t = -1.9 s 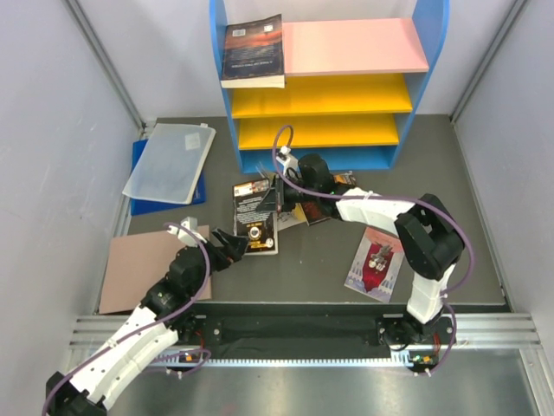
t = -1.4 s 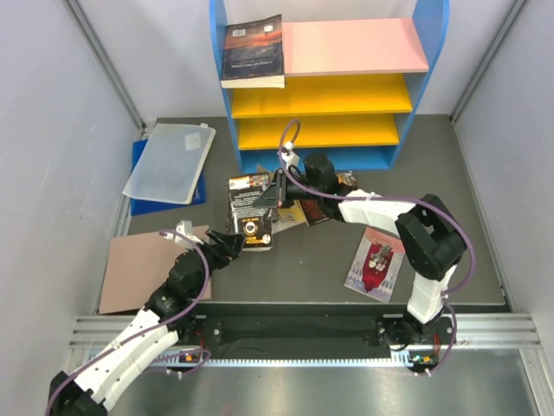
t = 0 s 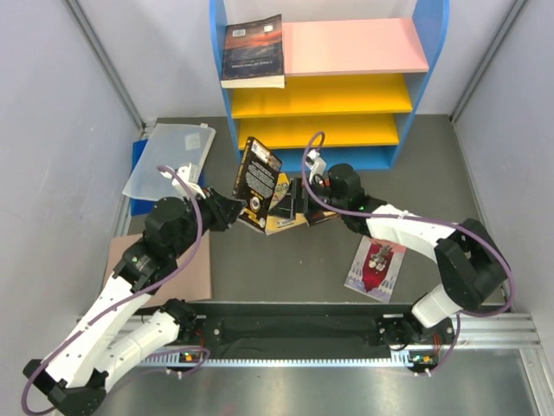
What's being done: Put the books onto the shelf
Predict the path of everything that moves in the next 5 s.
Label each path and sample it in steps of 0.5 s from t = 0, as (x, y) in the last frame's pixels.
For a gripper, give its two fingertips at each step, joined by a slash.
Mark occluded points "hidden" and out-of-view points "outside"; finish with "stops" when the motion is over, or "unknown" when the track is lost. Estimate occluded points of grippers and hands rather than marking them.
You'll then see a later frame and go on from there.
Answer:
black paperback book: (257, 184) (276, 122) (295, 61) (283, 40) (263, 30) (254, 29) (252, 39) (249, 44) (249, 46) stops
robot's left gripper: (241, 202)/(245, 202) (261, 164)/(264, 165) (271, 86)/(274, 86) (242, 26)/(244, 22) (235, 38)/(235, 34) (241, 49)/(241, 44) (233, 53)/(232, 33) (225, 56)/(223, 22) (227, 67)/(228, 34) (217, 79)/(225, 48) (220, 104)/(225, 95)
robot's right gripper: (269, 212)/(285, 208) (280, 237)/(299, 231) (272, 249)/(292, 240) stops

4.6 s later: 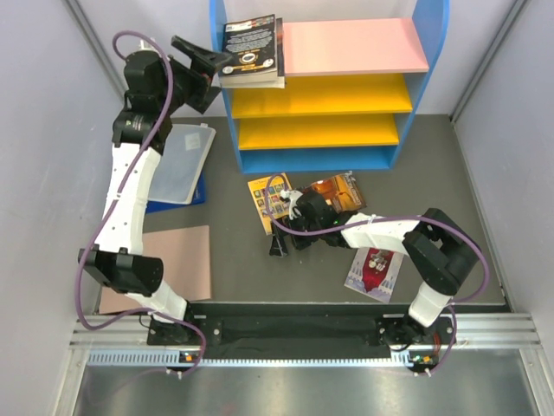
robot's left gripper: (219, 87)/(228, 57) (224, 98)/(224, 98) (233, 88)/(233, 88) (242, 87)/(242, 87) (247, 73)/(247, 73) (256, 76)/(256, 76) (253, 76)/(253, 76) (254, 84)/(254, 84) (256, 171)/(268, 167) (276, 210)/(298, 210) (319, 237)/(342, 245)
robot's right gripper: (271, 253)/(291, 243) (271, 252)/(291, 242) (271, 253)/(291, 243) (271, 252)/(291, 242) (271, 252)/(291, 242) (271, 253)/(291, 243) (271, 253)/(291, 243) (272, 252)/(292, 242) (284, 234)/(307, 225) (341, 218)/(365, 222) (377, 223)/(378, 224)

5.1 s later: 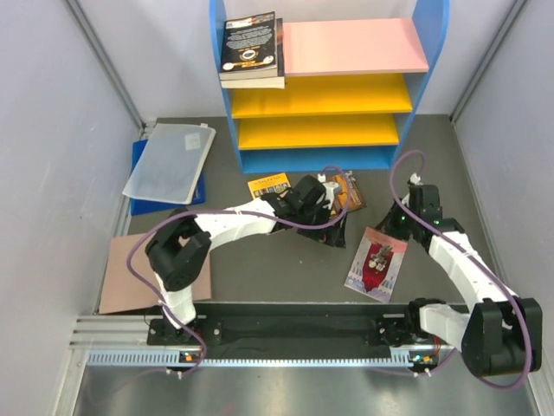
red and lilac book: (376, 265) (376, 265) (376, 265) (376, 266) (377, 266) (381, 270) (379, 269) (362, 235) (361, 227) (362, 213) (362, 195)
robot's left gripper: (322, 239)/(344, 247) (338, 245)/(361, 254) (345, 249)/(368, 258) (358, 256)/(375, 262) (367, 248)/(385, 253) (365, 258)/(374, 260) (366, 260)/(366, 260) (342, 221)/(342, 221) (348, 222)/(348, 222) (325, 221)/(347, 227) (316, 219)/(335, 224)
robot's right gripper: (378, 229)/(378, 229) (401, 251)/(401, 251) (402, 254)/(402, 254) (401, 253)/(401, 253) (399, 252)/(399, 252) (397, 250)/(397, 250) (392, 243)/(392, 243) (369, 215)/(385, 222) (365, 210)/(368, 210) (367, 197)/(367, 197) (369, 174)/(369, 174)

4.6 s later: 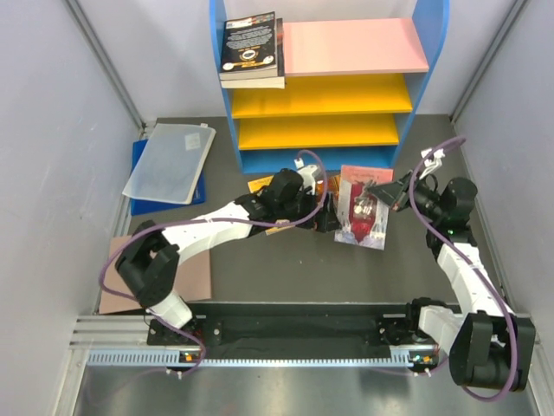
red and lilac book: (363, 207) (362, 191) (362, 189) (363, 188) (355, 124) (337, 46) (262, 10) (257, 3) (249, 7) (248, 16) (249, 23)
robot's left gripper: (318, 222)/(341, 227) (323, 215)/(340, 220) (333, 216)/(347, 219) (346, 215)/(346, 215) (333, 168)/(333, 168) (319, 86)/(319, 86) (257, 44)/(257, 44) (247, 35)/(247, 35) (238, 39)/(238, 39) (239, 49)/(239, 49) (239, 54)/(239, 54)
robot's right gripper: (368, 187)/(368, 187) (368, 171)/(368, 171) (367, 169)/(367, 169) (367, 168)/(367, 168) (362, 177)/(370, 177) (357, 193)/(369, 191) (333, 213)/(349, 210) (330, 215)/(347, 211) (329, 218)/(346, 214) stops

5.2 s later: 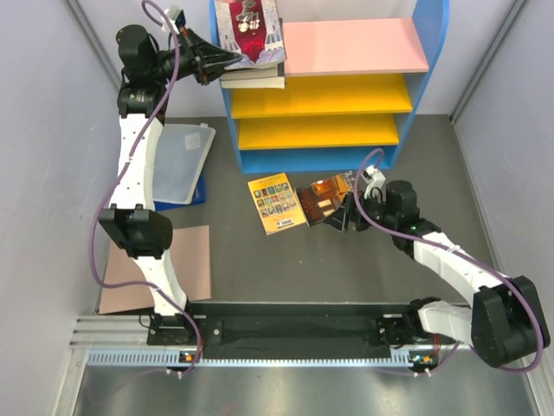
red and lilac book: (250, 25) (251, 29) (253, 38) (251, 43) stops
robot's left gripper: (239, 56)/(239, 56) (240, 59)/(240, 59) (242, 70)/(238, 47) (226, 63)/(220, 34) (226, 73)/(222, 45) (220, 102)/(225, 78) (217, 95)/(221, 85) (230, 77)/(230, 77) (239, 71)/(239, 71) (257, 72)/(257, 72) (258, 69)/(258, 69)
robot's right gripper: (324, 220)/(341, 216) (321, 223)/(338, 219) (319, 223)/(336, 219) (319, 226)/(336, 222) (318, 226)/(335, 222) (316, 226)/(333, 222) (314, 228)/(330, 224) stops

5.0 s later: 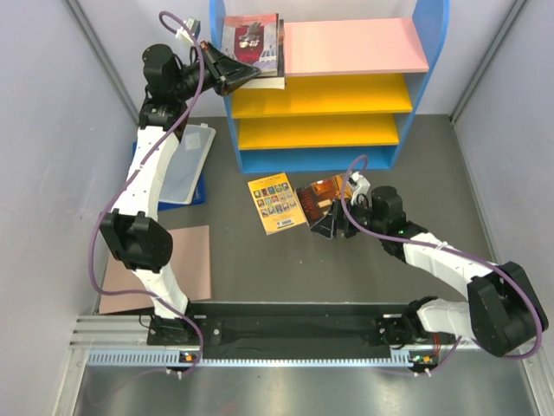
robot's left gripper: (258, 69)/(258, 69) (274, 128)/(275, 128) (265, 210)/(275, 209) (273, 212)/(285, 211) (285, 200)/(301, 198) (295, 192)/(307, 191) (302, 186)/(312, 185) (313, 190)/(314, 190) (317, 203)/(317, 203) (319, 202)/(319, 202) (323, 188)/(323, 188)
robot's right gripper: (312, 228)/(328, 224) (315, 230)/(334, 228) (315, 208)/(334, 208) (335, 196)/(335, 196) (348, 195)/(348, 195) (347, 194)/(347, 194) (347, 194)/(347, 194) (347, 194)/(347, 194) (341, 203)/(362, 205) (353, 216)/(367, 227) (344, 228)/(353, 241)

